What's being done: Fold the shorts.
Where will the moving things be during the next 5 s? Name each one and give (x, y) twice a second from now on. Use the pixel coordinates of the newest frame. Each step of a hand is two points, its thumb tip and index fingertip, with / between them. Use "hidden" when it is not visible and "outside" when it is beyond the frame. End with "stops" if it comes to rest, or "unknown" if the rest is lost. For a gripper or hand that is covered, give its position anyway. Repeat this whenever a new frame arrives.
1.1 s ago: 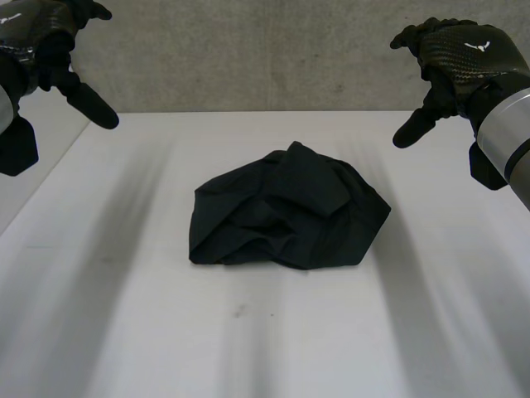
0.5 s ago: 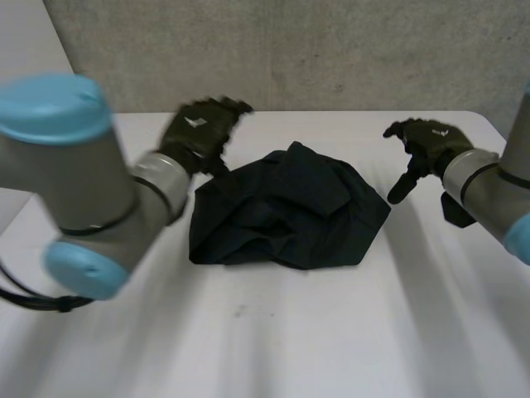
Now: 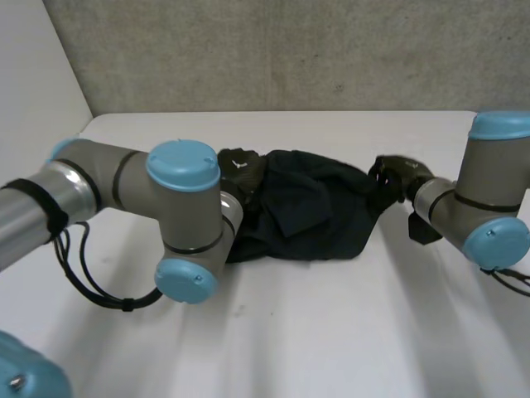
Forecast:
dark shorts: (284, 209) (256, 217) (239, 224) (239, 230) (240, 233) (241, 233) (243, 230) (246, 227) (252, 211) (249, 164) (268, 185)
left robot hand: (253, 207)/(268, 166) (184, 211)/(205, 175) (149, 226)/(170, 190) (164, 258)/(180, 216) (155, 313)/(165, 248) (153, 333)/(161, 261) (164, 300)/(173, 244) (170, 269)/(181, 227) (142, 213)/(157, 174) (83, 79)/(107, 41) (161, 116)/(173, 77)
right robot hand: (373, 206)/(371, 176) (357, 211)/(343, 175) (351, 213)/(331, 173) (359, 212)/(342, 169) (360, 215)/(345, 175) (360, 218)/(347, 180) (360, 223)/(345, 186) (360, 224)/(345, 187) (374, 180)/(355, 144) (404, 72)/(381, 39) (350, 129)/(336, 97)

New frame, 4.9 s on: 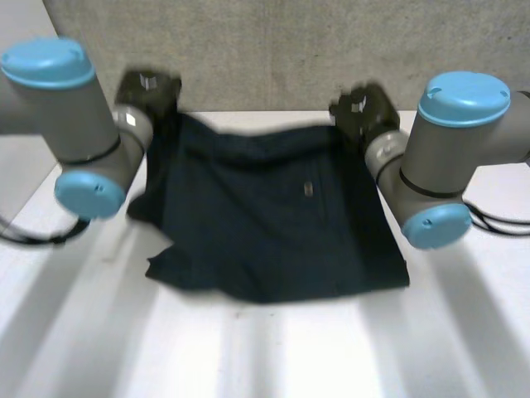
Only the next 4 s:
dark shorts: (270, 213) (258, 74) (267, 185) (262, 231) (269, 285) (287, 240) (305, 225) (323, 231) (338, 235)
left robot hand: (166, 129)/(179, 90) (145, 67)/(151, 29) (178, 232)/(186, 194) (156, 291)/(170, 250) (141, 338)/(166, 293) (200, 220)/(219, 174) (211, 187)/(226, 133) (189, 212)/(202, 143) (171, 231)/(183, 152)
right robot hand: (346, 142)/(333, 113) (365, 79)/(351, 36) (355, 228)/(339, 196) (382, 283)/(356, 247) (414, 345)/(376, 304) (392, 244)/(372, 198) (394, 205)/(381, 161) (411, 208)/(397, 170) (425, 211)/(411, 177)

